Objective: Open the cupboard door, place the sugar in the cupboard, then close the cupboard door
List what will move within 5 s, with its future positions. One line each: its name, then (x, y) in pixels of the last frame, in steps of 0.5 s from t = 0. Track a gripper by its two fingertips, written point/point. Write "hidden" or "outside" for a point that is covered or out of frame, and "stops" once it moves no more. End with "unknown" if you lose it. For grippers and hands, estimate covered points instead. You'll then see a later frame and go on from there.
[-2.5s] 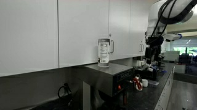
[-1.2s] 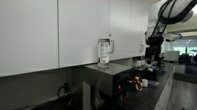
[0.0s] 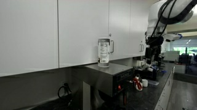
gripper: (155, 61)/(149, 64) (155, 61)/(149, 64) (155, 61)/(149, 64) (155, 61)/(149, 64) (155, 61)/(149, 64) (155, 61)/(149, 64) (154, 60)/(148, 63) (146, 55)/(140, 58) (139, 50)/(134, 52) (133, 49)/(128, 50) (127, 49)/(123, 49)

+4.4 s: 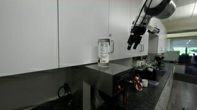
gripper: (134, 49)/(129, 50) (128, 49)/(124, 49) (124, 49)/(121, 49) (120, 48)/(118, 49) (118, 48)/(116, 49) (117, 48)/(114, 49) (115, 48)/(113, 49) (114, 49)/(113, 50) (114, 50)/(113, 50) (115, 50)/(114, 50) (120, 50)/(120, 50)

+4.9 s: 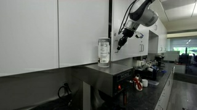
white cupboard door: (121, 29) (124, 29) (127, 30) (131, 30) (135, 30) (138, 30) (141, 30) (143, 30) stops
gripper: (118, 49)/(118, 50) (125, 50)/(124, 50) (131, 50)/(130, 50) (136, 50)/(136, 50) (143, 50)/(143, 50) (149, 50)/(149, 50) (154, 50)/(154, 50) (157, 49)/(156, 49) (160, 47)/(158, 48) (163, 47)/(161, 49) (167, 47)/(166, 48)

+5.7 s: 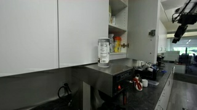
gripper: (176, 41)/(174, 43) (183, 36)/(180, 38) (186, 32)/(183, 35) (185, 31)/(182, 34) (181, 30)/(178, 34) (176, 31)/(171, 36) (163, 34)/(158, 40) (149, 39)/(144, 43) (141, 44)/(136, 48) (135, 49)/(131, 52) (129, 51)/(126, 53)

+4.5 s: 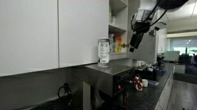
gripper: (135, 48)/(131, 51) (129, 51)/(126, 53) (124, 52)/(122, 54) (120, 54)/(118, 55) (115, 54)/(114, 55) (113, 53)/(112, 53) (110, 53)/(110, 53) (108, 53)/(107, 53) (106, 53)/(106, 53) (105, 54)/(105, 54) (105, 53)/(105, 53)

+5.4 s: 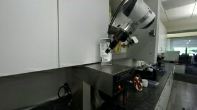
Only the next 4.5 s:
white and grey sugar canister: (106, 52) (112, 52) (118, 52) (123, 51) (126, 51) (126, 51) (123, 51) (121, 50) (120, 49) (119, 46)
gripper: (108, 53)/(107, 53) (113, 52)/(112, 53) (121, 52)/(119, 53) (127, 51)/(125, 52) (129, 50)/(127, 51) (129, 51)/(126, 52) (126, 51)/(124, 52) (123, 50)/(120, 51) (122, 48)/(119, 49) (122, 46)/(118, 47)

